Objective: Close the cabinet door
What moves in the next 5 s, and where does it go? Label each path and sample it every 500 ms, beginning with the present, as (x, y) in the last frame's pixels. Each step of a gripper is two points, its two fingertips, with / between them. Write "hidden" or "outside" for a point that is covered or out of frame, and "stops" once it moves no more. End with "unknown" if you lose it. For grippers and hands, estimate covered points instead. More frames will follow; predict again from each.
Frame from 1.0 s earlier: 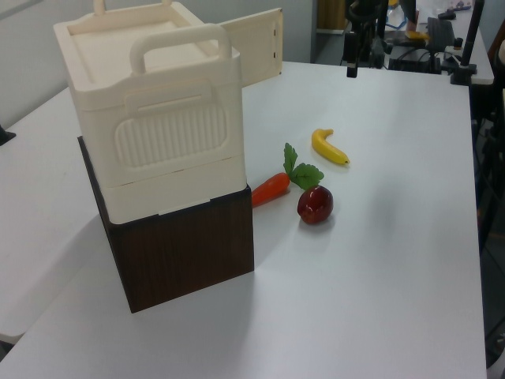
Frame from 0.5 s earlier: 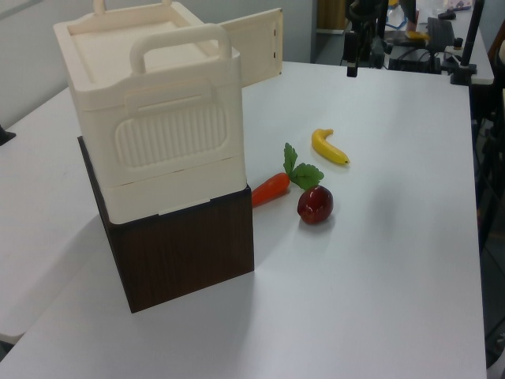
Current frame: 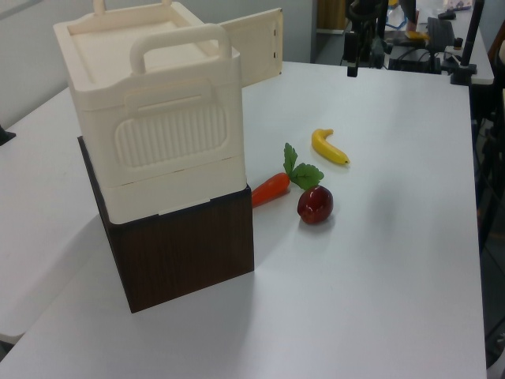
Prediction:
cream cabinet door: (238, 54) (238, 54) (238, 54) (238, 54) (238, 54) (238, 54) (243, 57) (249, 65) (243, 80) (226, 89) hidden
gripper: (364, 63)/(353, 78) (359, 74)/(358, 77) (352, 71)/(352, 72) (310, 11)/(310, 11) outside (241, 9)/(241, 9) (247, 19)/(247, 19) (260, 33)/(260, 33) (259, 47)/(259, 47) (255, 69)/(254, 69) (255, 68)/(255, 68)

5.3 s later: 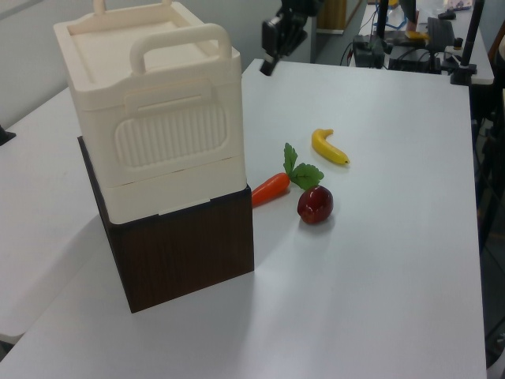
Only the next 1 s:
gripper: (264, 75)/(264, 75) (319, 77)/(319, 77) (351, 76)/(351, 76)

